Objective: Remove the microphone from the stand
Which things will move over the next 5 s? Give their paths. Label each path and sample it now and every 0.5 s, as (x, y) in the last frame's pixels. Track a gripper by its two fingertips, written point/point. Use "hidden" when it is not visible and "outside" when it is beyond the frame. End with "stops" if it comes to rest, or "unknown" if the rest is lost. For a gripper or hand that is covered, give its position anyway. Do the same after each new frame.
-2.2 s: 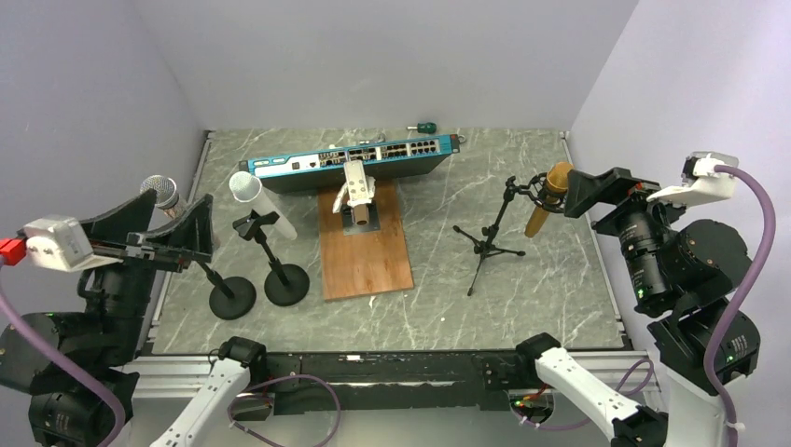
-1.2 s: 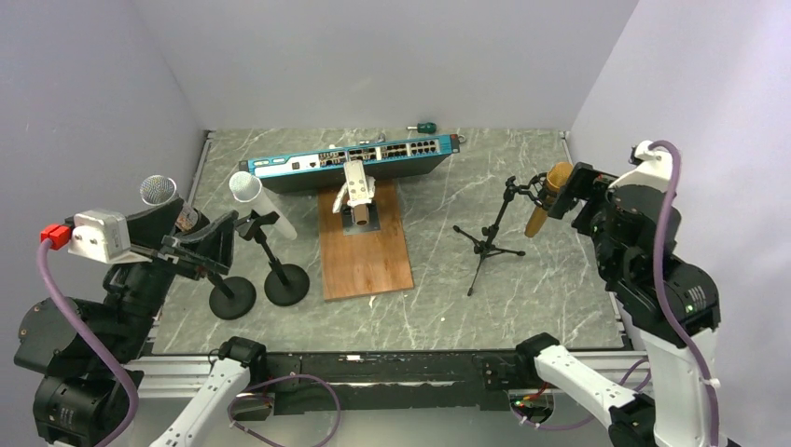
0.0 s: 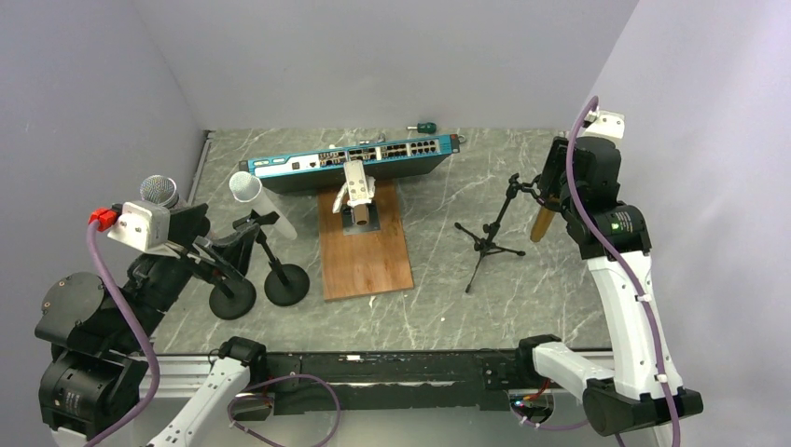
gold microphone: (554, 202) (557, 191) (575, 150) (563, 136) (503, 180) (464, 233) (433, 277) (427, 289) (424, 291) stops
robot's left gripper: (209, 204)/(257, 223) (207, 204)/(255, 223) (207, 204)/(255, 223) (205, 206)/(253, 225) (214, 210)/(260, 228) (240, 214)/(280, 233) (257, 228)/(293, 246) (263, 238)/(297, 256) (264, 244)/(297, 263) (271, 250)/(302, 267) (286, 251)/(312, 270)
robot's right gripper: (554, 170)/(582, 176) (557, 159)/(580, 163) (591, 113)/(618, 119) (583, 102)/(610, 106) (506, 153)/(523, 151) (433, 241)/(448, 238) (424, 248)/(442, 246) (418, 250)/(435, 249) (414, 250)/(430, 249) (412, 256)/(428, 254) (400, 241)/(429, 238)

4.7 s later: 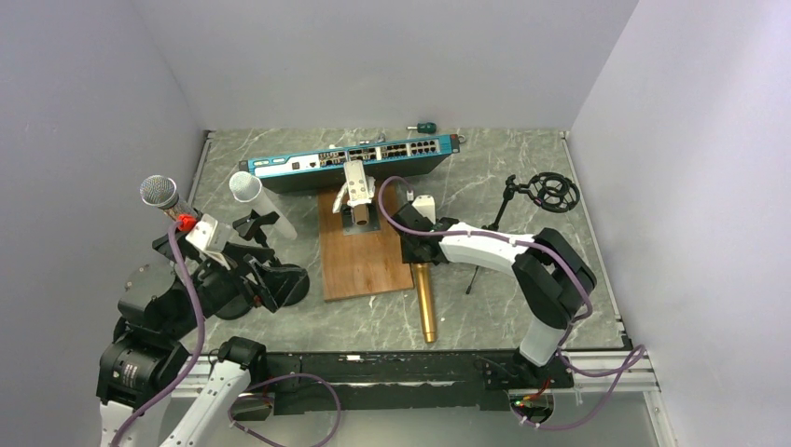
robot's left gripper: (275, 251)/(304, 268) (303, 252)/(322, 273) (362, 246)/(377, 270) (402, 243)/(433, 269) (403, 246)/(435, 267) (416, 250)/(441, 272) (448, 241)/(462, 250) (460, 224)/(474, 224) (480, 223)/(484, 222) stops
robot's right gripper: (411, 256)/(428, 254) (394, 222)/(428, 217) (454, 204)/(490, 203) (485, 225)/(517, 228) (496, 206)/(522, 211) (492, 203)/(504, 204) (496, 200)/(499, 201) stops

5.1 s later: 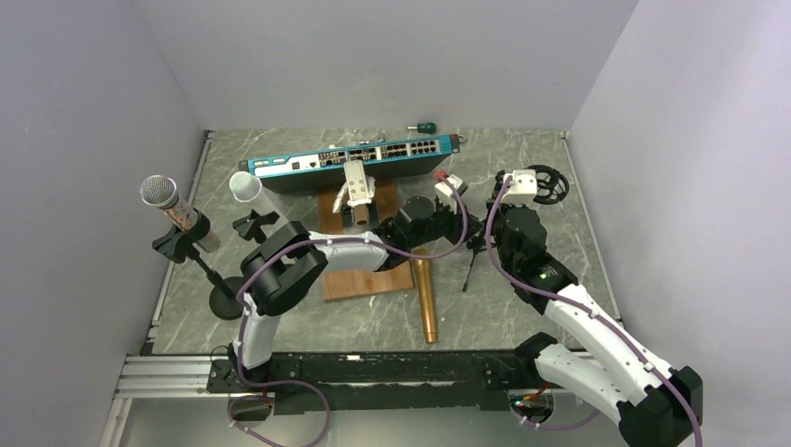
robot's left gripper: (479, 221)/(483, 224) (472, 224)/(474, 221) (457, 227)/(481, 220) (451, 226)/(464, 244) (464, 214)/(477, 241) (471, 217)/(478, 233) (476, 227)/(477, 229) (473, 229)/(474, 228) (472, 229)/(472, 227) (467, 242)/(468, 212) (455, 246)/(463, 224)

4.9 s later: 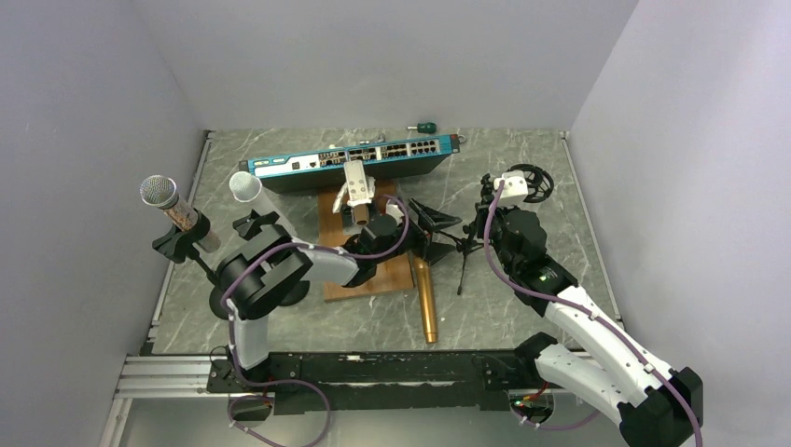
black tripod stand with shock mount: (493, 217) (488, 221) (480, 225) stops
robot's left gripper: (455, 246)/(461, 220) (454, 244)/(466, 235) (435, 241)/(448, 246) (378, 208)/(397, 237) (288, 204)/(320, 230) (219, 225)/(255, 250) (205, 269)/(236, 290) (208, 282)/(237, 300) (212, 289)/(241, 305) (212, 289)/(241, 304) (230, 286)/(261, 298)
robot's right gripper: (479, 203)/(482, 203) (472, 215)/(495, 212) (462, 241)/(497, 241) (460, 251)/(493, 249) (437, 265)/(465, 263) (354, 259)/(383, 241) (259, 210)/(304, 186) (243, 216)/(273, 196) (240, 204)/(258, 191) (248, 197)/(267, 184) (243, 209)/(257, 195)

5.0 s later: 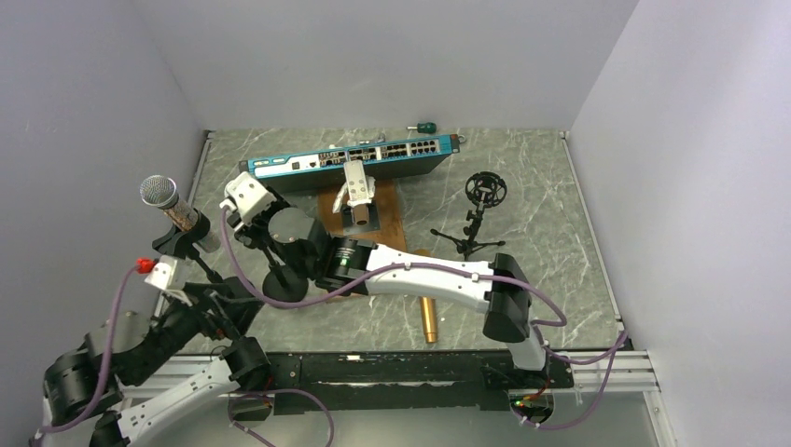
white microphone: hidden hidden hidden hidden (251, 186) (352, 153) (399, 189) (433, 227) (442, 255) (443, 279) (443, 290)
black round-base microphone stand: (273, 263) (280, 274) (281, 275) (281, 275) (283, 275) (286, 274) (292, 278) (294, 279) stops
robot's left gripper: (230, 286)/(262, 298) (232, 254)/(264, 263) (242, 244)/(272, 252) (256, 245)/(261, 247) (255, 249)/(264, 251) (259, 251)/(269, 254) (269, 258)/(279, 258) (279, 264)/(289, 262) (265, 280)/(300, 276) (244, 266)/(279, 266) (216, 269)/(248, 268)
robot's right gripper: (243, 209)/(257, 196) (241, 224)/(252, 209) (241, 224)/(252, 208) (243, 224)/(254, 209) (230, 191)/(244, 175) (319, 142)/(338, 129) (387, 176)/(404, 168) (416, 212)/(432, 206) (427, 245)/(441, 240) (427, 268)/(441, 264) (435, 273)/(449, 270)

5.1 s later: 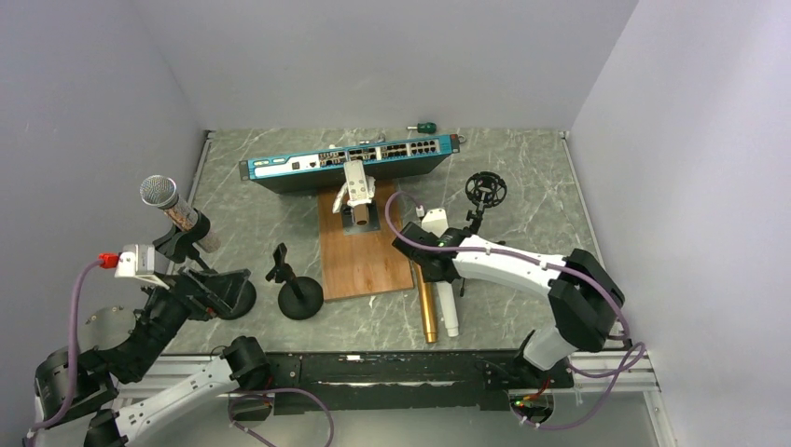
glittery microphone with silver head: (178, 212) (178, 212) (178, 212) (178, 212) (178, 212) (178, 212) (178, 212) hidden (206, 208) (233, 199) (252, 184)
black round-base microphone stand: (210, 273) (210, 273) (210, 273) (210, 273) (210, 273) (210, 273) (210, 273) (213, 272) (223, 267) (250, 256) (271, 240)
robot's left gripper: (215, 270)/(246, 269) (207, 270)/(236, 270) (182, 262)/(215, 264) (144, 243)/(191, 242) (144, 225)/(200, 217) (156, 214)/(212, 206) (161, 209)/(216, 199) (173, 209)/(207, 198) (200, 203)/(220, 200) (224, 192)/(242, 190) (244, 177)/(261, 177)
robot's right gripper: (436, 272)/(450, 269) (436, 269)/(453, 266) (431, 268)/(457, 263) (416, 255)/(451, 248) (412, 255)/(448, 248) (413, 257)/(449, 250) (417, 261)/(454, 253) (416, 260)/(453, 252) (415, 259)/(452, 252) (416, 258)/(454, 250) (410, 263)/(447, 254)

